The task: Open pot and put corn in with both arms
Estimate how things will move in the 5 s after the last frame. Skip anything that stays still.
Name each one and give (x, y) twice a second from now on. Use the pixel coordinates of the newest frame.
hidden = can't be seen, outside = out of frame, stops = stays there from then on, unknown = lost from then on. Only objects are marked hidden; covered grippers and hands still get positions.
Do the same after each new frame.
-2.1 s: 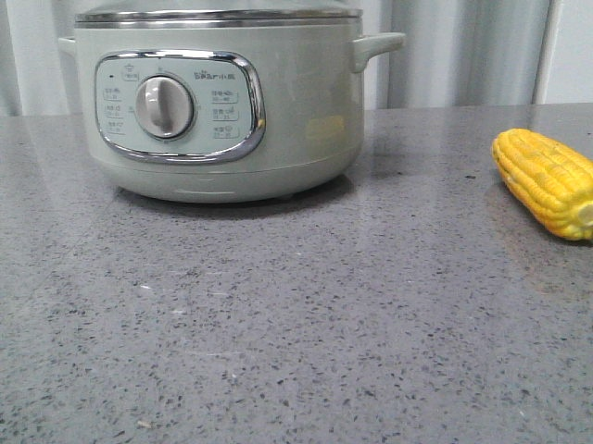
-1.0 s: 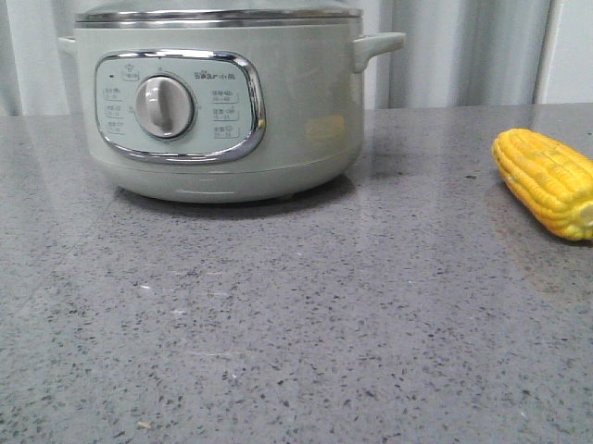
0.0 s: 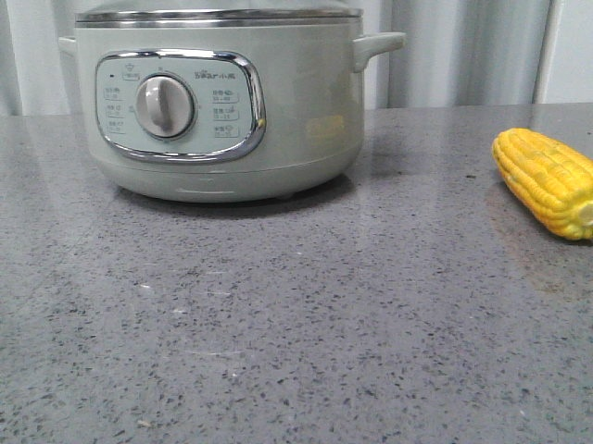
yellow corn cob: (550, 182) (550, 182) (550, 182) (550, 182) (550, 182) (550, 182) (550, 182) (550, 182) (549, 182) (544, 179) (540, 176)

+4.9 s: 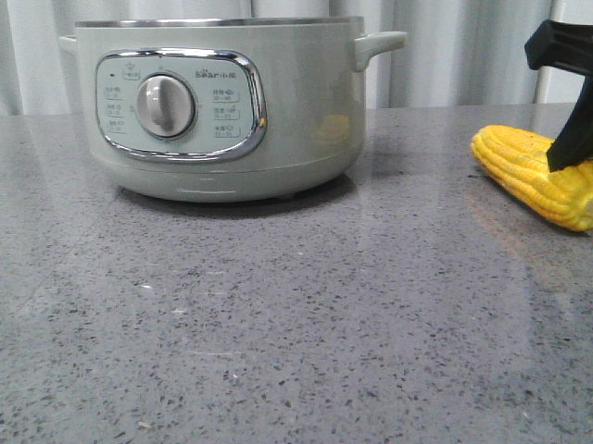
yellow corn cob: (540, 176) hidden (290, 0) hidden hidden hidden hidden hidden hidden hidden hidden

